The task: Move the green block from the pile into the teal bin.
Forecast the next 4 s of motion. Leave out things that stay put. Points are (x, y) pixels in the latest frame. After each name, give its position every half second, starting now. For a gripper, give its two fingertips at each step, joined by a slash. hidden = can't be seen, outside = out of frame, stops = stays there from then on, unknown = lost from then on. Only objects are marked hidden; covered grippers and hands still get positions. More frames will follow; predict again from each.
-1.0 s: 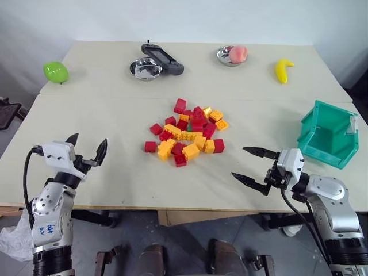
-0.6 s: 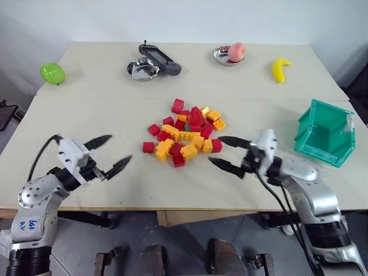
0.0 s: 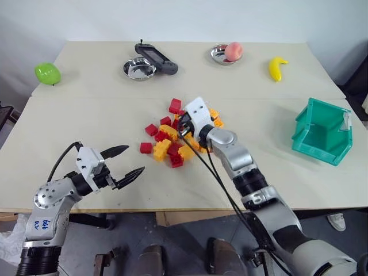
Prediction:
green block: hidden (179, 127) (189, 124) (191, 125) (189, 125) (187, 124) (187, 123) (274, 107) (344, 122)
sloped yellow block: hidden (194, 109) (205, 109) (207, 109) (205, 109) hidden hidden (211, 109) (209, 109)
square yellow block: (212, 114) (219, 102) (227, 105) (228, 105) (226, 105) (225, 104) (225, 104) (233, 106) (231, 105)
left gripper: (129, 146)/(145, 167) (123, 140)/(141, 160) (124, 140)/(142, 160) (123, 139)/(140, 159) (132, 145)/(146, 167) (135, 145)/(150, 167) (139, 143)/(154, 165) (181, 124)/(194, 151) (194, 127)/(205, 152)
right gripper: (183, 117)/(178, 125) (191, 114)/(186, 121) (175, 144)/(171, 147) (231, 146)/(223, 157) (215, 130)/(201, 146) (190, 119)/(180, 130) (190, 119)/(183, 126) (279, 103)/(267, 109) (347, 120)/(336, 124)

